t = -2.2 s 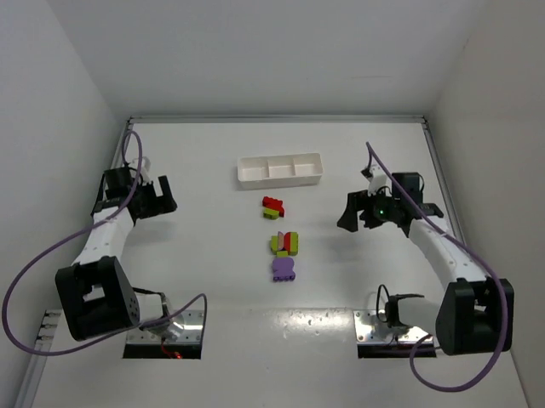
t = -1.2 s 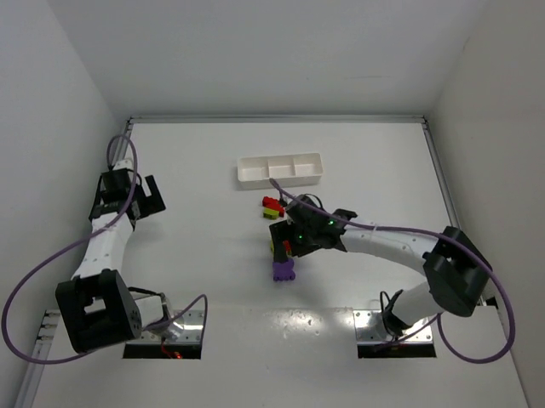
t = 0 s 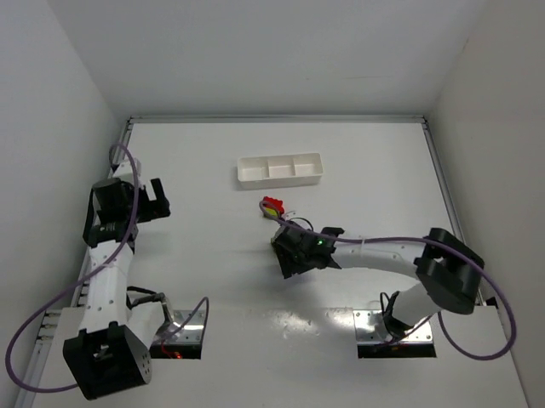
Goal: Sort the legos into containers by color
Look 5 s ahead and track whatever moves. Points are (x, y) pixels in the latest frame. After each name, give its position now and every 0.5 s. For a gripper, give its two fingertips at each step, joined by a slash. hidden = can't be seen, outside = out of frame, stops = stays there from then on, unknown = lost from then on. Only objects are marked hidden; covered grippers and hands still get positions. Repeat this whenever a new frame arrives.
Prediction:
small lime green brick: hidden hidden hidden hidden hidden (250, 151) (251, 157) (257, 167) (261, 174) (257, 178) (257, 178)
rounded purple brick: hidden hidden hidden hidden hidden hidden hidden (294, 179) (295, 177) (293, 172) (290, 168)
robot's left gripper: (137, 207)/(168, 202) (190, 183)/(208, 194) (240, 184)/(249, 194) (250, 182)/(257, 190) (256, 190)/(258, 192) (256, 168)/(258, 171) (256, 153)/(261, 155) (248, 160)/(261, 164) (260, 159)/(272, 164) (275, 164)/(281, 167) (286, 172)/(289, 174)
robot's right gripper: (285, 271)/(303, 263) (293, 248)/(302, 228) (282, 230)/(285, 209) (269, 207)/(274, 186) (268, 206)/(273, 185) (279, 197)/(286, 177) (301, 201)/(310, 183) (300, 189)/(310, 171) (299, 189)/(309, 172) (297, 186)/(307, 169) (290, 180)/(300, 163)

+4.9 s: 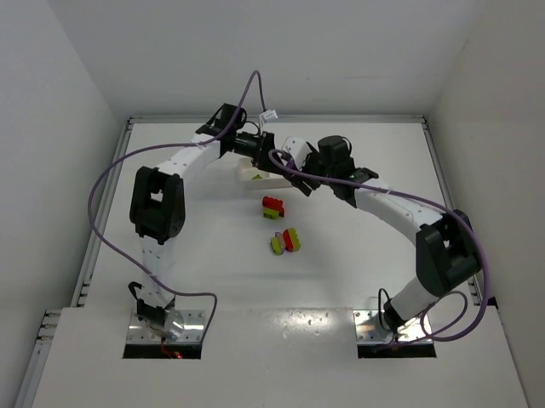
rounded purple brick: (290, 168) hidden (268, 145) (273, 150) (280, 160) (282, 170) (282, 172) (282, 172) (282, 172) (285, 172) (288, 171)
robot's left gripper: (285, 171)/(289, 174) (286, 172)/(288, 173) (280, 165)/(283, 166) (275, 148)/(280, 150) (277, 156)/(286, 159) (277, 157)/(289, 162) (235, 116)/(251, 119) (228, 124)/(243, 125) (228, 129)/(243, 130) (227, 130)/(243, 131) (233, 145)/(246, 148)
robot's right gripper: (293, 182)/(303, 165) (285, 182)/(294, 165) (296, 183)/(306, 166) (305, 185)/(317, 169) (296, 158)/(311, 148) (294, 154)/(308, 149) (286, 153)/(300, 149) (277, 156)/(292, 152) (277, 161)/(292, 158) (273, 163)/(292, 160) (278, 147)/(299, 140)

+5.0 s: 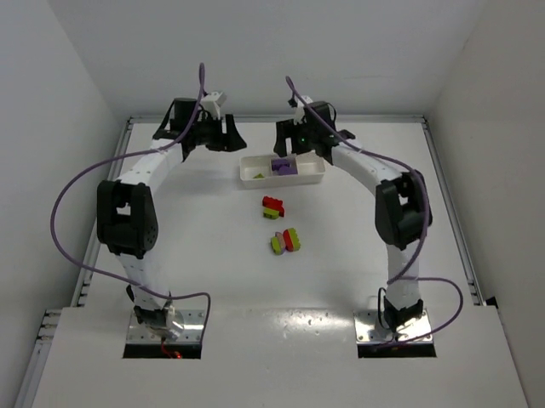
rectangular red brick: (272, 202) (272, 202) (272, 202) hidden hidden hidden (279, 207) (280, 205) (280, 204) (285, 200) (309, 159)
curved red brick: (275, 209) (275, 209) (275, 209) (275, 209) (276, 211) (276, 217) (272, 211) (272, 209) (272, 209) (272, 210) (263, 217)
robot's left gripper: (232, 143)/(246, 145) (256, 202)/(272, 209) (266, 196)/(293, 200) (262, 202)/(289, 203) (265, 209)/(284, 209) (268, 223)/(283, 231) (270, 208)/(282, 222) (271, 207)/(283, 222) (271, 205)/(283, 220) (269, 205)/(282, 220) (262, 214)/(274, 228)
robot's right gripper: (276, 149)/(297, 144) (337, 179)/(360, 170) (352, 187)/(376, 180) (352, 187)/(376, 182) (351, 185)/(375, 180) (333, 190)/(351, 185) (300, 203)/(310, 198) (287, 210)/(296, 207) (276, 204)/(282, 202) (284, 201)/(287, 200) (310, 161)/(314, 160)

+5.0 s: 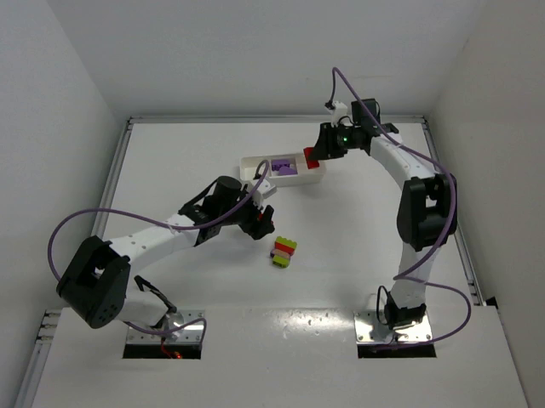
curved red brick: (262, 218) (258, 210) (259, 206) (266, 200) (269, 195) (271, 203) (278, 221) (285, 232) (287, 236) (288, 239) (289, 240)
lime green brick: hidden hidden hidden hidden (264, 200) (267, 206) (274, 225) (280, 234) (283, 238) stops
robot's left gripper: (262, 214)/(274, 228) (257, 205)/(270, 219) (254, 202)/(268, 214) (262, 192)/(270, 198) (269, 193)/(269, 193) (274, 205)/(272, 203) (282, 221)/(280, 220) (290, 233)/(287, 234) (291, 235)/(288, 235) (293, 238)/(290, 238) (292, 239)/(289, 239)
robot's right gripper: (310, 158)/(315, 157) (316, 155)/(321, 154) (305, 161)/(321, 158) (306, 181)/(320, 172) (293, 207)/(303, 185) (283, 211)/(291, 182) (287, 229)/(284, 196) (296, 237)/(286, 205) (295, 242)/(285, 214) (290, 245)/(281, 225) (287, 245)/(282, 234)

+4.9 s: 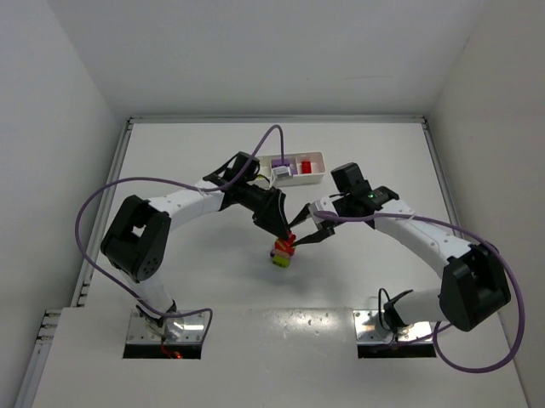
curved red brick: (289, 240) (290, 242) (291, 223) (284, 185) (272, 170) (264, 168) (261, 168) (290, 152) (308, 148) stops
lime green brick: (284, 241) (283, 243) (286, 226) (280, 190) (266, 174) (258, 172) (253, 172) (239, 170) (249, 158) (254, 150) (260, 172)
robot's left gripper: (292, 239)/(289, 239) (288, 240)/(283, 242) (265, 221)/(265, 236) (253, 191)/(265, 209) (259, 174)/(264, 186) (262, 173)/(264, 185) (258, 176)/(258, 181) (240, 182)/(243, 186) (251, 163)/(258, 164) (254, 155)/(261, 156) (250, 169)/(265, 171)
robot's right gripper: (288, 245)/(282, 232) (287, 247)/(282, 236) (295, 235)/(292, 224) (280, 178)/(283, 173) (271, 169)/(272, 166) (261, 167)/(262, 164) (259, 168)/(260, 165) (292, 148)/(295, 146) (308, 147)/(313, 145) stops

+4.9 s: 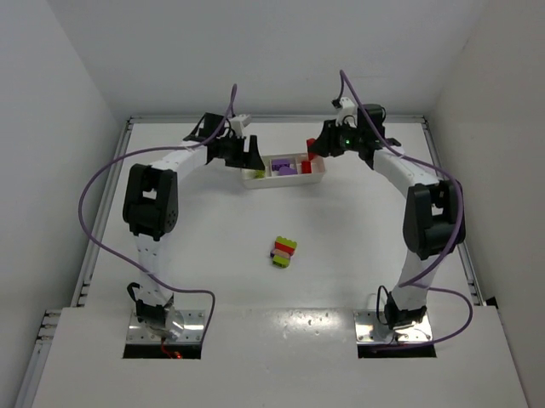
curved red brick: (311, 149) (314, 152) (313, 162) (314, 165) (315, 165) (316, 165) (316, 165) (316, 165) (316, 165) (316, 165) hidden
green, red and pink brick stack: (284, 252) (284, 252) (284, 252) (284, 252) (284, 252) (284, 252) (284, 252) (282, 254) (282, 236) (277, 183) (276, 171)
robot's left gripper: (250, 166)/(265, 168) (240, 123)/(254, 122) (219, 141)/(233, 136) (238, 161)/(254, 170) (263, 222)/(278, 242) (269, 237)/(292, 251) (270, 244)/(294, 256) (276, 244)/(293, 253) (284, 229)/(298, 241) (266, 170)/(285, 168) (267, 172)/(284, 163)
robot's right gripper: (310, 149)/(316, 147) (311, 148)/(317, 147) (310, 156)/(317, 154) (310, 161)/(328, 156) (337, 171)/(354, 164) (350, 196)/(368, 189) (355, 203)/(374, 197) (352, 208)/(370, 200) (332, 211)/(344, 205) (316, 188)/(329, 182) (293, 185)/(306, 183)

